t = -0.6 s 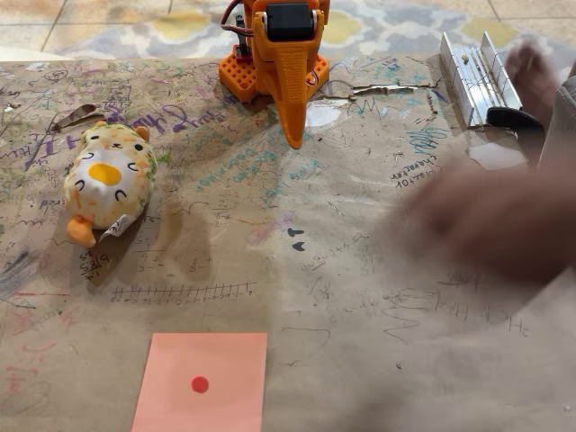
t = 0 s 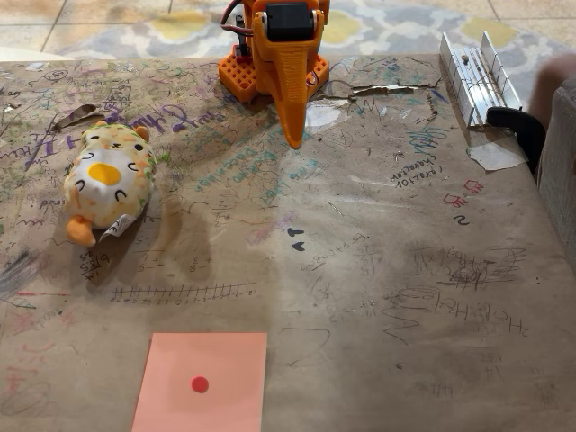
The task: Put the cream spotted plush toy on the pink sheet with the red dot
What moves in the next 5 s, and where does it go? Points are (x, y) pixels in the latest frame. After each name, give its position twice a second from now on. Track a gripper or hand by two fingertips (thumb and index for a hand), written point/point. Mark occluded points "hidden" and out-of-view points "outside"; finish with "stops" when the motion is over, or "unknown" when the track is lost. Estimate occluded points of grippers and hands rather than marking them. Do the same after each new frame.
cream spotted plush toy: (109, 181) (109, 181) (109, 181) (109, 181) (109, 181) (108, 182) (102, 182) (104, 161) (152, 100) (201, 39) (235, 70)
human hand: outside outside outside outside (375, 53)/(387, 50) (566, 78)/(549, 65) (544, 117)/(533, 105) outside outside outside outside
gripper: (304, 156)/(304, 156) (304, 156)/(304, 156) (304, 156)/(304, 156) (304, 156)/(304, 156) (312, 155)/(312, 155) (215, 132)/(215, 132) (122, 159)/(92, 197) (105, 154)/(72, 203) (112, 157)/(110, 162) (176, 123)/(175, 123) outside

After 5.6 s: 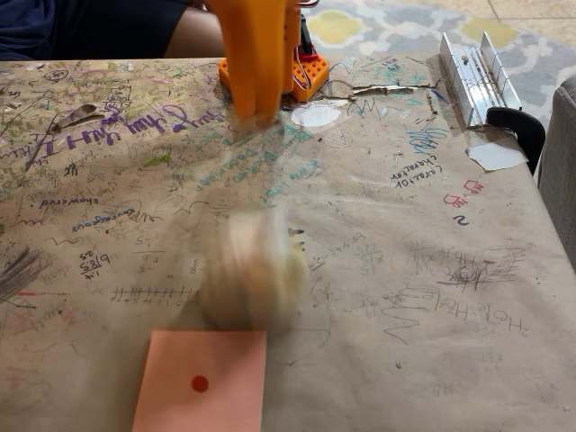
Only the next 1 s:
cream spotted plush toy: (252, 274) (266, 330) (266, 330)
gripper: (262, 122)/(276, 127) (232, 152)/(251, 172) (270, 163)/(270, 163)

